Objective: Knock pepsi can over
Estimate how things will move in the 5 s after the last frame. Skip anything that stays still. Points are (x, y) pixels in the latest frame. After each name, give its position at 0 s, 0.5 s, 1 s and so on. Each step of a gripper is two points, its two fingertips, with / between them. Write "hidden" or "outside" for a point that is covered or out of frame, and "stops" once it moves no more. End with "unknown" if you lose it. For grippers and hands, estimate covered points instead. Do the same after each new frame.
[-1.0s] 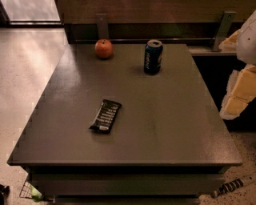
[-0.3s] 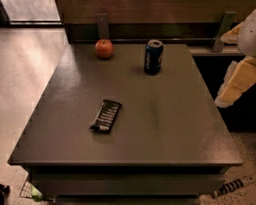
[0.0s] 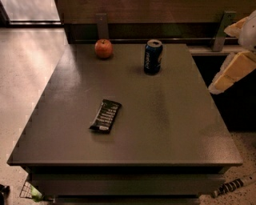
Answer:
robot gripper: (212, 90)/(225, 31) (189, 76)/(212, 31) (173, 74)/(199, 38) (162, 74)/(188, 44) (157, 74)/(183, 45) (147, 72)/(172, 46) (145, 68)/(163, 49) (145, 64)/(157, 52) (146, 63)/(155, 54) (145, 62)/(155, 52) (146, 60)/(154, 49)

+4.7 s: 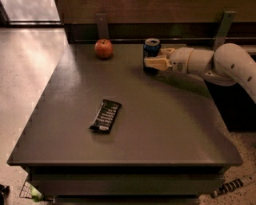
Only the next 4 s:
blue pepsi can: (152, 56) (153, 52) (155, 52) (158, 53) (160, 56) (161, 65) (161, 69) stops
robot gripper: (145, 62)/(154, 52) (147, 58)/(154, 48) (149, 59)/(156, 48) (153, 61)/(158, 49) (157, 65)/(160, 53) (159, 72)/(161, 61) (159, 77)/(162, 65) (159, 79)/(162, 66) (159, 80)/(162, 66)

